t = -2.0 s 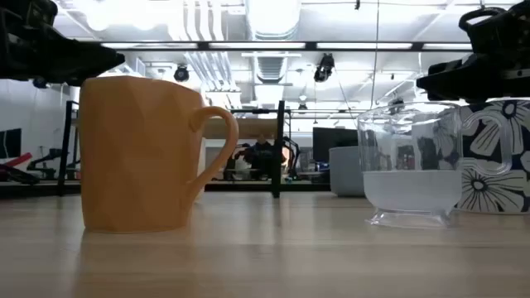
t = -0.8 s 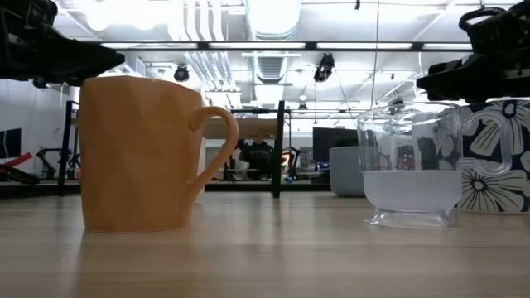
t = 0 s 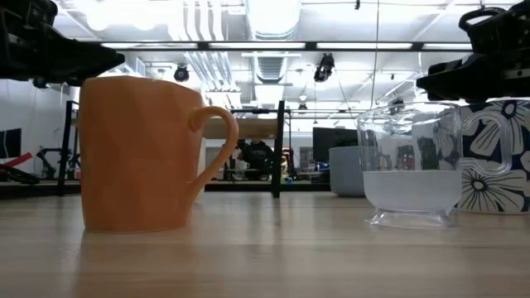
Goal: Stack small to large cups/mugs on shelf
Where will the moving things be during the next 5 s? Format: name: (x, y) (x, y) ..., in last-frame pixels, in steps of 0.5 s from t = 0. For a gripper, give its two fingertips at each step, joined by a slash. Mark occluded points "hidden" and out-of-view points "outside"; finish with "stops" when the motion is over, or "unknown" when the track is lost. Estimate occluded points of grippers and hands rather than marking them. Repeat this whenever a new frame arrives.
robot's left gripper: (121, 61)/(114, 57) (121, 61)/(114, 57) (121, 61)/(114, 57) (117, 20)/(108, 6) (115, 13)/outside (117, 18)/(113, 6) (115, 14)/(111, 2) stops
robot's right gripper: (418, 83)/(418, 83) (418, 83)/(418, 83) (418, 83)/(418, 83) (413, 67)/(413, 67) (407, 38)/(407, 38) (388, 9)/(388, 9) (367, 19)/(367, 19) (403, 27)/(403, 27) (458, 60)/(458, 60) (465, 59)/(471, 63) (436, 58)/(460, 67)

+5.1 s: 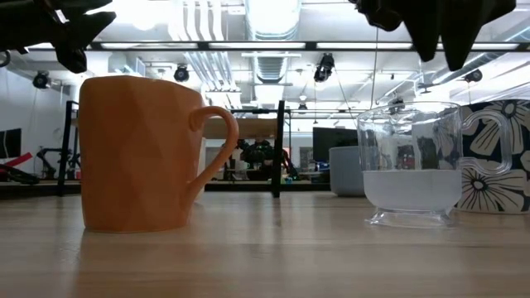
navy mug with white flowers: (489, 156) (489, 156) (489, 156) (489, 156) (487, 153) (469, 114) (401, 50) (319, 46) (282, 52) (253, 45) (241, 65)
robot's right gripper: (428, 64)/(452, 72) (434, 97)/(460, 100) (436, 134)/(464, 135) (445, 137)/(461, 137) (452, 136)/(453, 137) (453, 94)/(455, 94) (392, 10)/(392, 11) (299, 18)/(299, 19) (285, 40)/(285, 40) (253, 30)/(254, 30) (240, 55)/(240, 55)

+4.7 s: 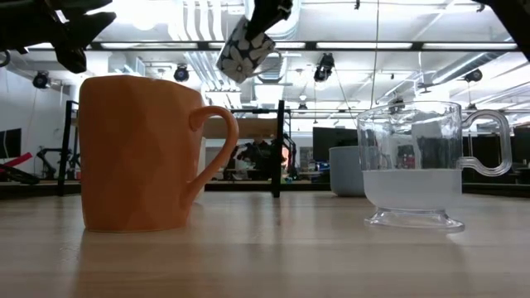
navy mug with white flowers: (246, 50) (238, 75) (241, 83) (243, 87) (243, 87) (244, 88) (246, 90) stops
robot's right gripper: (248, 41)/(248, 41) (241, 65)/(241, 65) (244, 75)/(244, 75) (244, 76)/(244, 76) (244, 76)/(244, 76) (244, 76)/(244, 76) (244, 76)/(244, 76) (243, 75)/(245, 75) (240, 73)/(242, 74) (240, 75)/(243, 74) (235, 72)/(238, 72)

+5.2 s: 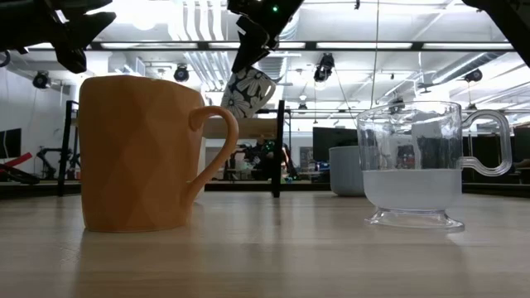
navy mug with white flowers: (246, 91) (234, 93) stops
robot's left gripper: (115, 14)/(111, 2) (115, 14)/(111, 2) (115, 14)/(111, 2) (116, 12)/outside outside outside outside (235, 37)/(235, 34) (235, 55)/(236, 51) (234, 68)/(234, 65) (236, 75)/(236, 73)
robot's right gripper: (234, 70)/(237, 70) (229, 66)/(232, 66) (228, 66)/(232, 65) (241, 20)/(242, 21) outside (357, 5)/(356, 6) (388, 4)/(387, 6) (397, 13)/(395, 15) (395, 18)/(393, 19) stops

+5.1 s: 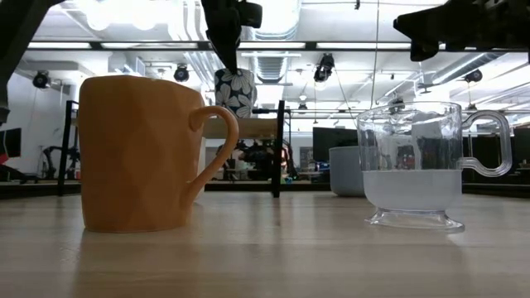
navy mug with white flowers: (234, 94) (233, 94) (219, 87) (183, 70) (143, 75) (135, 80) (127, 85) (122, 88) stops
robot's left gripper: (236, 75)/(236, 73) (236, 74)/(236, 74) (219, 67)/(219, 67) (185, 47)/(185, 47) (149, 59)/(149, 59) (137, 66)/(137, 66) (138, 70)/(138, 70) (139, 71)/(139, 71) (140, 73)/(140, 73) (139, 73)/(142, 73) (143, 66)/(146, 66)

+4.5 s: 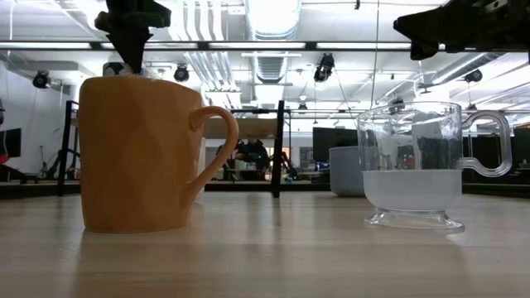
robot's left gripper: (139, 73)/(142, 73) (143, 66)/(146, 66) (150, 46)/(152, 43) (127, 75)/(127, 75) (128, 80)/(128, 80) (130, 79)/(130, 79) (130, 79)/(130, 79) (130, 80)/(130, 80) (141, 70)/(141, 70) outside outside
robot's right gripper: (396, 23)/(394, 24) (396, 23)/(394, 24) (396, 22)/(394, 23) (396, 22)/(394, 23) (395, 21)/(394, 22) (395, 21)/(394, 22) (395, 21)/(394, 22) (396, 21)/(394, 22) (395, 21)/(393, 22) (382, 29)/(381, 30) (361, 33)/(360, 34)

